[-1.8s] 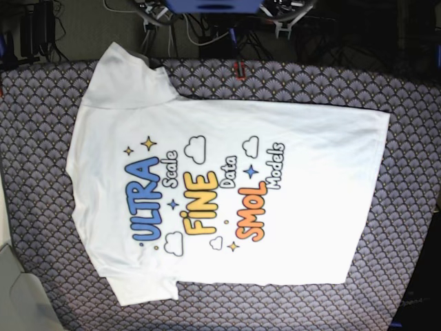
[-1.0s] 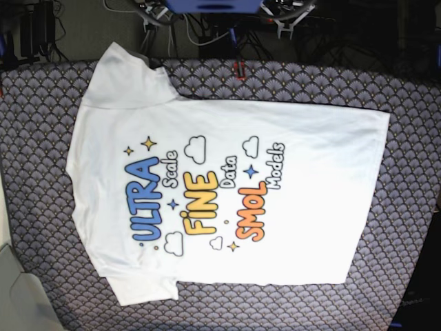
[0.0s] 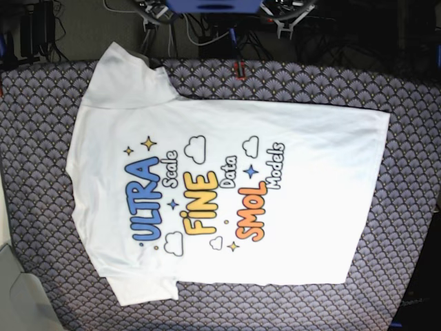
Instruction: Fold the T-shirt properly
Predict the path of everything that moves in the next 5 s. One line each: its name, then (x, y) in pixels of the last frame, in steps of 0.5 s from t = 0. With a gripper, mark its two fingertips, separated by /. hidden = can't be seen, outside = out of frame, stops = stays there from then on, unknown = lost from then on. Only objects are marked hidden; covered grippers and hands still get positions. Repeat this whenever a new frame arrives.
robot's left gripper: (276, 10)/(276, 10) (285, 2)/(285, 2) (287, 9)/(286, 9) (297, 29)/(296, 29) (333, 40)/(333, 40) (340, 53)/(340, 53) (354, 60)/(343, 60) (373, 75)/(359, 76) (373, 78)/(359, 79) (373, 82)/(359, 83) (374, 82)/(359, 83)
robot's right gripper: outside outside outside (129, 11)/(127, 11) (125, 24)/(124, 25) (109, 53)/(108, 54) (125, 76)/(111, 80) (113, 90)/(99, 93) (96, 87)/(84, 88) (104, 79)/(91, 79) (106, 82)/(94, 82)

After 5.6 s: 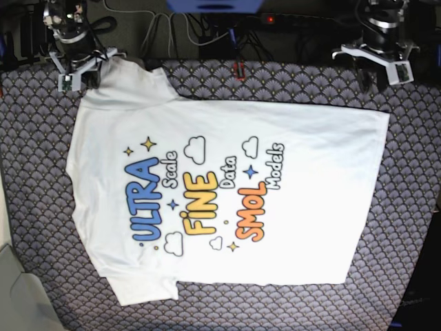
robot's left gripper: (375, 90)/(360, 92) (391, 101)/(378, 105) (383, 113)/(371, 116) (399, 116)/(388, 120) (394, 114)/(383, 118) (393, 118)/(382, 122) (386, 124)/(375, 128) (382, 125)/(372, 129) (378, 128)/(378, 128) (378, 124)/(378, 124) (379, 121)/(378, 121)
robot's right gripper: (99, 83)/(98, 83) (99, 83)/(98, 83) (99, 84)/(98, 84) (99, 84)/(98, 84) (99, 87)/(98, 87) (99, 86)/(98, 86) (103, 87)/(102, 87) (103, 87)/(102, 87) (103, 87)/(102, 87) (108, 87)/(107, 87) (109, 82)/(108, 82)

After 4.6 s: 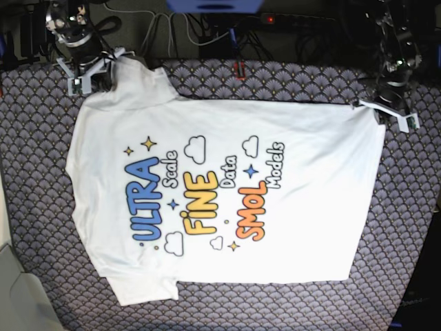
white printed T-shirt: (214, 185) (213, 184) (212, 184) (212, 192) (212, 205) (213, 214) (214, 217) (214, 219) stops
robot's left gripper: (379, 123)/(378, 123) (380, 121)/(379, 121) (381, 122)/(380, 122) (385, 148)/(384, 149) (385, 167)/(384, 167) (382, 199)/(381, 199) (372, 215)/(371, 215) (371, 229)/(370, 230) (373, 236)/(372, 236) (374, 237)/(372, 238) (385, 224)/(361, 227)
robot's right gripper: (112, 86)/(111, 86) (106, 85)/(105, 85) (87, 98)/(86, 98) (81, 126)/(80, 126) (70, 159)/(69, 159) (69, 180)/(68, 180) (84, 198)/(83, 198) (95, 208)/(94, 209) (94, 221)/(92, 221) (93, 217)/(92, 217) (99, 212)/(86, 216)

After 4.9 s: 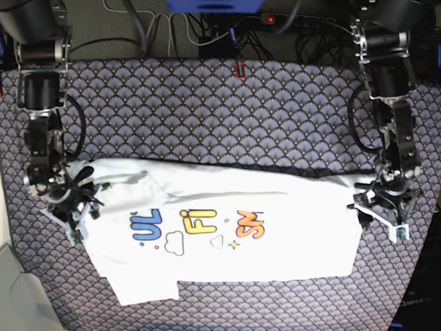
white printed T-shirt: (214, 221) (214, 221) (214, 221) (214, 220) (214, 220) (214, 220) (215, 219) (217, 216) (218, 214) (220, 203) (219, 184)
robot's left gripper: (385, 224)/(361, 228) (381, 199)/(358, 202) (385, 184)/(362, 190) (380, 178)/(359, 184) (369, 183)/(367, 184) (369, 183)/(367, 184) (369, 183)/(368, 184) (369, 183)/(368, 184) (372, 182)/(371, 182) (377, 166)/(376, 166) (377, 137)/(375, 137)
robot's right gripper: (98, 214)/(85, 219) (88, 201)/(75, 206) (82, 181)/(68, 186) (77, 176)/(63, 181) (66, 173)/(52, 178) (71, 167)/(56, 172) (71, 169)/(58, 172) (85, 170)/(72, 175) (74, 165)/(73, 166) (77, 146)/(76, 147) (66, 114)/(65, 115)

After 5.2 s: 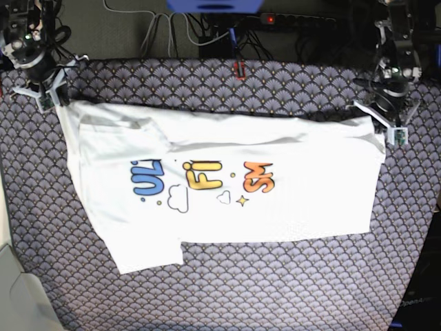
white printed T-shirt: (217, 175) (221, 154) stops
robot's left gripper: (377, 132)/(375, 132) (394, 118)/(392, 118) (393, 113)/(391, 113) (400, 112)/(385, 113) (403, 112)/(383, 113) (389, 114)/(387, 114) (375, 114)/(375, 114) (373, 119)/(373, 119) (365, 156)/(365, 156) (383, 150)/(383, 150) (381, 133)/(380, 133)
robot's right gripper: (68, 103)/(66, 104) (63, 95)/(62, 95) (62, 89)/(60, 90) (66, 83)/(57, 88) (67, 82)/(54, 89) (67, 89)/(54, 96) (66, 94)/(53, 101) (66, 98)/(52, 105) (63, 101)/(49, 108) (62, 106)/(49, 113) (63, 107)/(49, 114)

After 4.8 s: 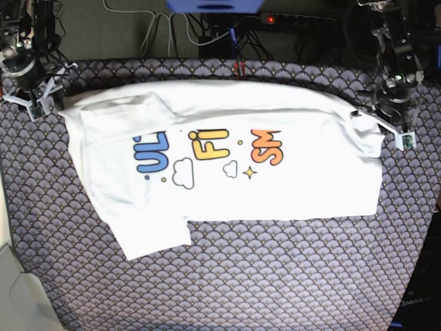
robot's left gripper: (381, 133)/(380, 133) (384, 131)/(377, 133) (392, 130)/(371, 134) (388, 122)/(367, 126) (383, 123)/(373, 125) (378, 118)/(377, 118) (389, 108)/(388, 108) (390, 103)/(389, 103) (391, 104)/(390, 104) (401, 102)/(382, 106) (408, 114)/(388, 117)

